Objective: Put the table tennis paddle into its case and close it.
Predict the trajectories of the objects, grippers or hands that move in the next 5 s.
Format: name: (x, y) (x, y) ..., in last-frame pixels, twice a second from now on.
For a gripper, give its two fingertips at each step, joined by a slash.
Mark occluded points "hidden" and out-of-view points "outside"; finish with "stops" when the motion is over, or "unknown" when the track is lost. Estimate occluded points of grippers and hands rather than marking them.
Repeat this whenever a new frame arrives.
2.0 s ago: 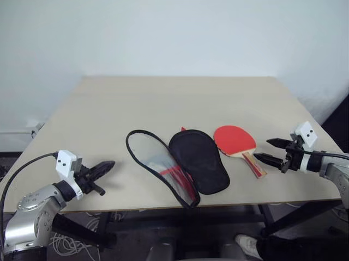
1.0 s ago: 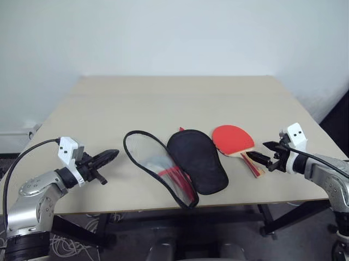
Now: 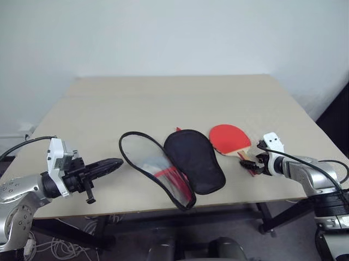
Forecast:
red table tennis paddle: (233, 144) (232, 140) (226, 129) (182, 149) (187, 149) (189, 149) (191, 150) (191, 150) (194, 150) stops
red and black paddle case: (174, 166) (171, 165) (168, 166) (166, 166) (169, 163) (170, 162) (173, 161) (173, 161) (189, 156) (198, 156) (200, 156)
blue and white plush keychain: (155, 166) (152, 166) (149, 167) (147, 167) (149, 166) (151, 165) (153, 164) (153, 164) (156, 163) (163, 161) (162, 160)
left gripper: (122, 159)/(124, 162) (122, 156)/(124, 158) (117, 160)/(118, 163) (117, 160)/(119, 162) (117, 161)/(119, 163) (118, 160)/(120, 162) (119, 158)/(121, 160) (121, 155)/(136, 170) (155, 144)/(168, 158) (180, 134)/(197, 146) (196, 121)/(199, 122)
right gripper: (255, 157)/(239, 162) (248, 153)/(240, 156) (242, 145)/(233, 148) (202, 162)/(194, 166) (204, 161)/(196, 166) (211, 153)/(201, 160) (228, 136)/(214, 145) (261, 114)/(245, 125) (257, 115)/(240, 125) (262, 110)/(245, 119) (263, 112)/(245, 121)

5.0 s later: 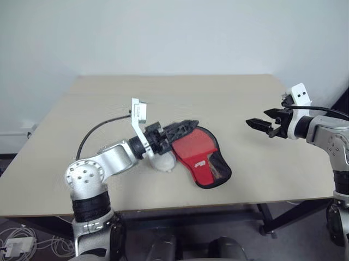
red table tennis paddle: (197, 150) (197, 150) (197, 150) (199, 149) (200, 149) (199, 149) (199, 160) (197, 174) (197, 178) stops
red and black paddle case: (200, 156) (200, 156) (201, 156) (202, 155) (203, 154) (202, 154) (201, 166) (198, 182) (199, 187) stops
blue and white plush keychain: (162, 160) (162, 158) (163, 158) (166, 155) (167, 153) (166, 152) (159, 158) (152, 166) stops
left gripper: (196, 121)/(199, 122) (200, 160)/(203, 163) (201, 171)/(204, 173) (208, 164)/(210, 167) (208, 164)/(210, 166) (204, 169)/(206, 171) (198, 185)/(200, 187) (190, 203)/(192, 206) (189, 207)/(191, 209) (188, 203)/(190, 206) (160, 183)/(171, 202)
right gripper: (263, 112)/(245, 121) (261, 114)/(243, 123) (258, 116)/(241, 125) (254, 116)/(237, 125) (251, 116)/(234, 124) (250, 115)/(233, 124) (249, 116)/(232, 125) (247, 117)/(230, 126) (244, 118)/(228, 128) (243, 119)/(227, 129) (234, 123)/(221, 133)

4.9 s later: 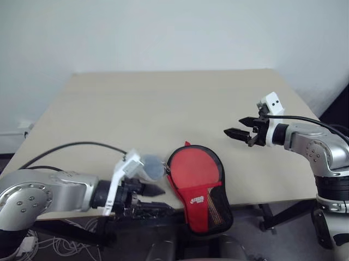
blue and white plush keychain: (150, 167) (147, 168) (147, 168) (147, 166) (148, 167) (149, 167) (149, 166) (150, 166) (148, 165) (146, 160) (147, 155)
left gripper: (165, 192)/(175, 210) (141, 149)/(153, 166) (135, 159)/(149, 175) (133, 160)/(149, 173) (135, 163)/(152, 174) (138, 163)/(156, 174) (144, 166)/(154, 171) (148, 168)/(153, 170) (146, 168)/(150, 170) (143, 162)/(146, 163) (145, 157)/(148, 158)
right gripper: (238, 121)/(224, 131) (219, 134)/(213, 141) (196, 147)/(194, 150) (187, 150)/(185, 151) (181, 160)/(179, 162) (180, 160)/(179, 162) (180, 160)/(178, 162) stops

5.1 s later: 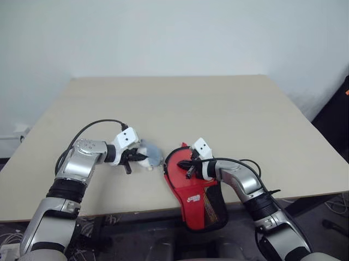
blue and white plush keychain: (148, 154) (149, 143) (158, 136) (171, 133) (181, 132) (189, 132) (192, 129) (191, 128) (189, 128) (186, 128) (183, 128)
left gripper: (146, 156)/(148, 157) (148, 144)/(150, 145) (159, 135)/(161, 137) (173, 133)/(175, 135) (183, 132)/(184, 134) (192, 130)/(193, 136) (188, 126)/(192, 141) (171, 122)/(183, 142) (185, 139)/(193, 150) (194, 157)/(197, 159) (193, 162)/(195, 164)
right gripper: (178, 162)/(177, 164) (178, 163)/(176, 164) (178, 163)/(176, 164) (178, 163)/(176, 165) (176, 163)/(175, 165) (176, 163)/(174, 165) (183, 159)/(179, 163) (200, 150)/(193, 158) (204, 109)/(190, 121) (194, 110)/(181, 121) (188, 120)/(178, 131)

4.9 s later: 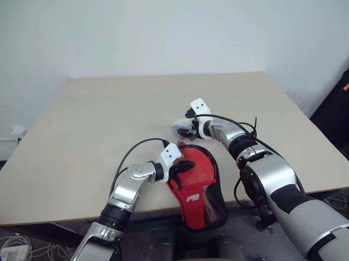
blue and white plush keychain: (184, 128) (182, 128) (181, 128) (186, 126) (194, 124) (206, 125) (217, 131) (226, 144) (234, 157) (240, 173) (246, 199)
right gripper: (189, 119)/(177, 131) (187, 124)/(180, 132) (186, 127)/(183, 131) (191, 126)/(189, 129) (200, 124)/(198, 127) (213, 126)/(211, 128) (225, 134)/(222, 136) (233, 149)/(232, 152) (242, 163)/(241, 165) (251, 180)/(249, 182) (258, 205)/(257, 211)

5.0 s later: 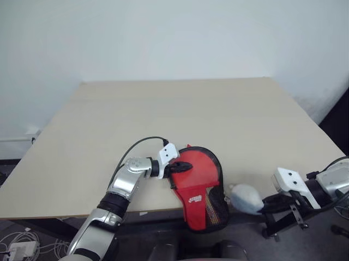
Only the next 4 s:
red table tennis paddle: (196, 179) (196, 179) (196, 179) (196, 179) (196, 178) (196, 177) (197, 166) (211, 149) (214, 145)
red and black paddle case: (198, 187) (198, 187) (198, 187) (198, 187) (198, 187) (198, 186) (199, 173) (211, 154) (213, 150)
blue and white plush keychain: (246, 199) hidden hidden hidden (235, 231) (226, 231) (219, 219) (226, 214) (226, 213)
left gripper: (191, 164)/(193, 166) (191, 163)/(192, 165) (190, 162)/(192, 164) (183, 157)/(187, 162) (166, 148)/(176, 159) (154, 144)/(169, 157) (151, 146)/(166, 158) (151, 147)/(166, 159) (140, 147)/(157, 158)
right gripper: (258, 205)/(257, 211) (256, 195)/(259, 211) (254, 184)/(261, 211) (243, 156)/(246, 181) (225, 147)/(218, 162) (211, 148)/(201, 157) (211, 142)/(206, 145) (226, 131)/(221, 135) (233, 119)/(220, 125)

